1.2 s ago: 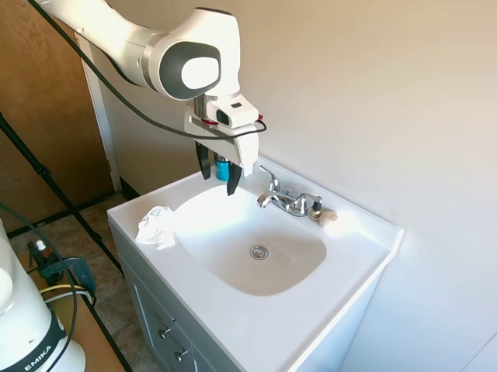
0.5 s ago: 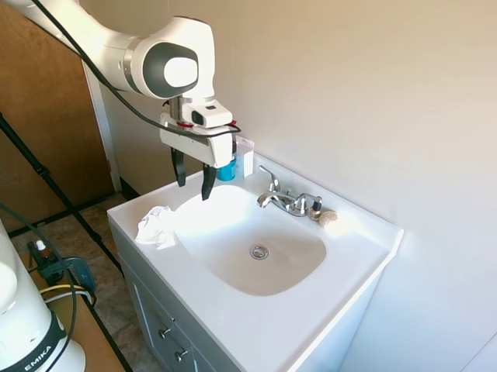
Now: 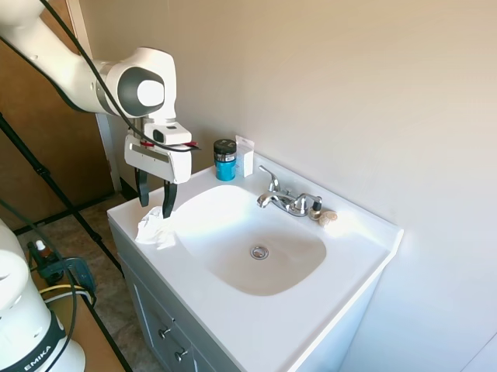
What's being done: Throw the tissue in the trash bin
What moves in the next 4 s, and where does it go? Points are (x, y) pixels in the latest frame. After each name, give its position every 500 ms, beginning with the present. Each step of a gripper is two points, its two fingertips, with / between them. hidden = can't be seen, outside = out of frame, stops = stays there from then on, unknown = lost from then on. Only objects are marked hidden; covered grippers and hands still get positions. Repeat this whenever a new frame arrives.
crumpled white tissue: (157, 228) (157, 228) (157, 228) (156, 228) (156, 218) (154, 192) (152, 169) (157, 171) (155, 173)
gripper: (167, 215)/(147, 204) (168, 227)/(149, 217) (173, 228)/(156, 218) (169, 228)/(160, 223) (168, 225)/(166, 224) (160, 183)/(160, 183) (159, 164)/(159, 164) (163, 170)/(163, 170) (162, 171)/(160, 171)

